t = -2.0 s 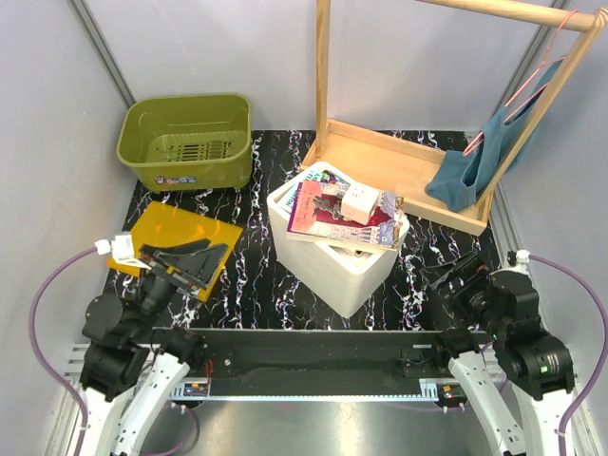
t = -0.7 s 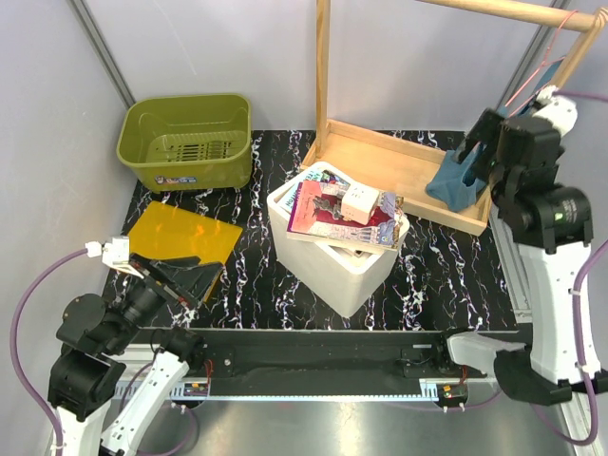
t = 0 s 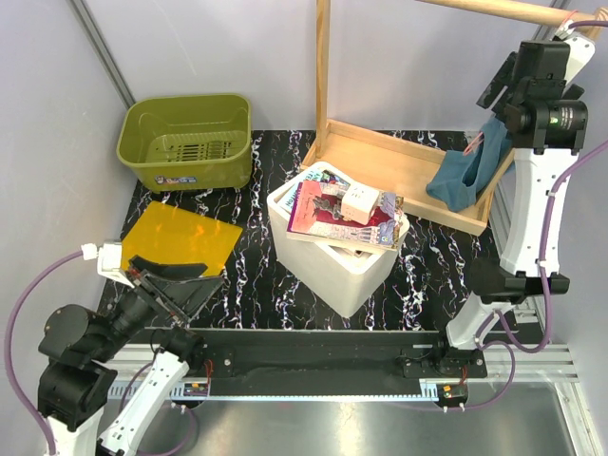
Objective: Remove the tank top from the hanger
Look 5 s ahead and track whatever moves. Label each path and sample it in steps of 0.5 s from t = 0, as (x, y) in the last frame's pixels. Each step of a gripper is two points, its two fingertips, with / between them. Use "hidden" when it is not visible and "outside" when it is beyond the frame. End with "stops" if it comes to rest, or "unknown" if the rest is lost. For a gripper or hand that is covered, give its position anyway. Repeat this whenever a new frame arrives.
blue tank top: (486, 154) (486, 154) (484, 155) (480, 156) (475, 152) (465, 138) (455, 151) (445, 187) (441, 207) (430, 247) (430, 244)
pink wire hanger: (523, 92) (523, 92) (522, 91) (518, 89) (511, 86) (499, 81) (491, 108) (476, 161) (472, 184) (468, 207) (469, 210)
robot's left gripper: (206, 264)/(221, 274) (224, 264)/(237, 272) (240, 263)/(251, 270) (238, 262)/(249, 274) (242, 247)/(254, 262) (250, 236)/(260, 249) (300, 220)/(312, 233) (358, 150)/(382, 167) (383, 131)/(413, 143) (424, 133)/(446, 143) (438, 151)/(451, 158)
robot's right gripper: (496, 100)/(532, 120) (497, 98)/(526, 116) (496, 97)/(521, 113) (501, 103)/(503, 104) (494, 99)/(494, 99) (483, 94)/(483, 94) (476, 129)/(476, 129) (464, 183)/(464, 183) (459, 207)/(459, 207) (453, 232)/(453, 232) (455, 233)/(455, 233)

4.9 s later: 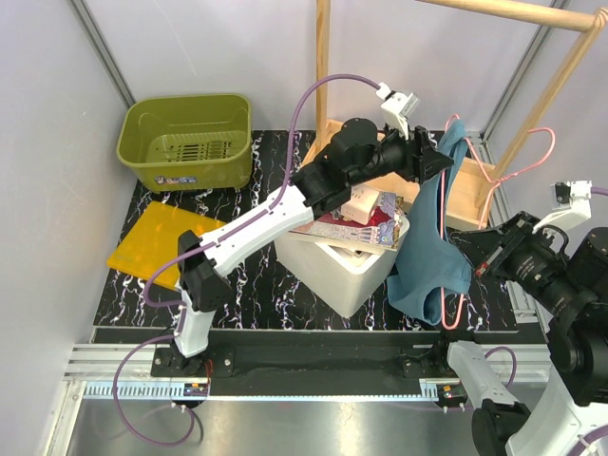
blue tank top: (430, 244) (427, 242) (424, 240) (426, 242) (430, 241) (426, 236) (421, 224) (420, 196) (414, 183) (421, 253) (416, 266)
pink wire hanger: (469, 208) (466, 224) (463, 240) (469, 234) (478, 199) (470, 189) (460, 179) (456, 177) (460, 174) (445, 193) (453, 178)
robot's left gripper: (438, 152)/(451, 159) (443, 149)/(443, 149) (438, 123)/(438, 123) (431, 122)/(431, 122) (428, 124)/(428, 124) (416, 123)/(432, 120) (409, 120)/(437, 116) (398, 102)/(421, 100) (406, 111)/(427, 100) (387, 116)/(408, 101) (394, 115)/(413, 107)
robot's right gripper: (455, 232)/(455, 232) (453, 242)/(453, 242) (443, 264)/(443, 264) (453, 266)/(453, 266) (466, 222)/(466, 222) (454, 205)/(454, 205) (446, 192)/(446, 192) (444, 186)/(444, 186) (446, 182)/(446, 182) (432, 214)/(432, 214) (438, 190)/(438, 190)

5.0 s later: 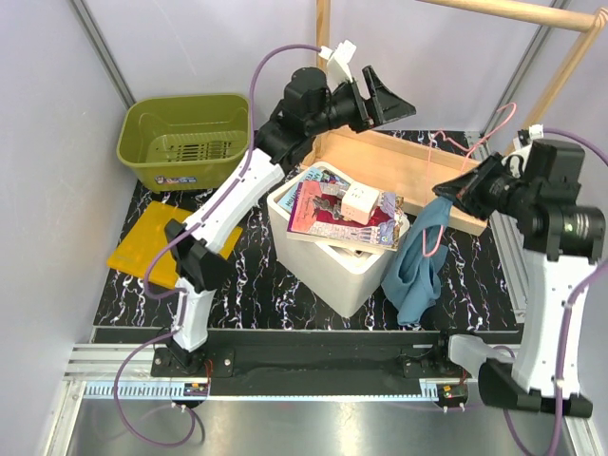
blue tank top: (416, 266) (418, 258) (419, 261) (419, 263) (419, 264) (421, 265) (420, 269) (414, 282) (390, 293) (372, 286) (352, 287)
pink wire hanger: (453, 178) (451, 172) (450, 178) (453, 181) (458, 184) (464, 179) (467, 177) (474, 164) (478, 118) (486, 82) (482, 83)
robot's left gripper: (394, 115)/(413, 108) (414, 151)/(428, 167) (420, 207)/(431, 226) (428, 215)/(437, 230) (436, 230)/(436, 230) (436, 231)/(436, 231) (436, 233)/(436, 233) (439, 232)/(439, 232) (424, 214)/(424, 214) (386, 210)/(386, 210) (323, 205)/(323, 205)
robot's right gripper: (438, 190)/(438, 190) (438, 183)/(438, 183) (438, 190)/(438, 190) (438, 190)/(438, 190) (439, 191)/(442, 196) (449, 188)/(449, 189) (455, 184)/(455, 184) (462, 179)/(462, 179) (464, 135)/(464, 135) (473, 71)/(473, 71) (465, 90)/(465, 90)

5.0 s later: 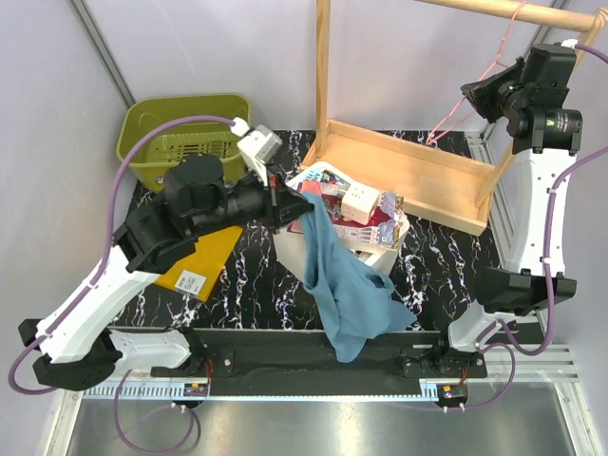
blue tank top: (350, 287) (279, 283) (265, 293) (271, 304) (272, 306) (272, 306) (265, 298) (240, 278) (216, 238) (202, 169) (193, 137)
pink wire hanger: (482, 84) (487, 87) (490, 83) (492, 87) (493, 81) stops
robot's left gripper: (314, 203)/(314, 203) (239, 193)/(239, 193) (237, 233)/(237, 233) (250, 272)/(253, 271) (235, 288)/(263, 273) (228, 304)/(257, 288) (247, 290)/(248, 290) (223, 250)/(225, 250) (208, 229)/(210, 228) (190, 132)/(192, 131) (161, 94)/(162, 93)
robot's right gripper: (465, 91)/(465, 91) (466, 100)/(467, 103) (449, 111)/(459, 128) (445, 118)/(456, 138) (442, 123)/(453, 143) (442, 123)/(453, 143) (438, 126)/(449, 146) (433, 137)/(448, 166) (433, 153)/(451, 183) (430, 167)/(452, 194) (434, 160)/(461, 183)

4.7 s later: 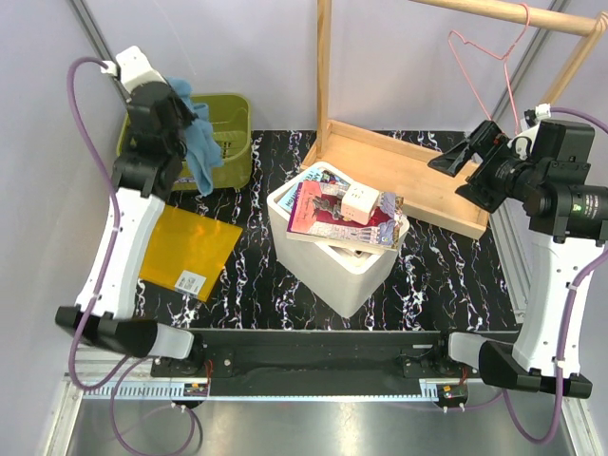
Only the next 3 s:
blue tank top: (196, 136) (191, 138) (187, 142) stops
robot's left gripper: (172, 100)/(174, 99) (174, 109)/(175, 107) (174, 115)/(175, 109) (170, 124)/(183, 96) (206, 173)/(232, 156) (205, 237)/(231, 223) (233, 275)/(250, 257)
robot's right gripper: (432, 164)/(457, 188) (434, 161)/(463, 183) (432, 163)/(460, 186) (424, 175)/(450, 198) (427, 196)/(453, 223) (423, 214)/(446, 242) (409, 248)/(426, 275)

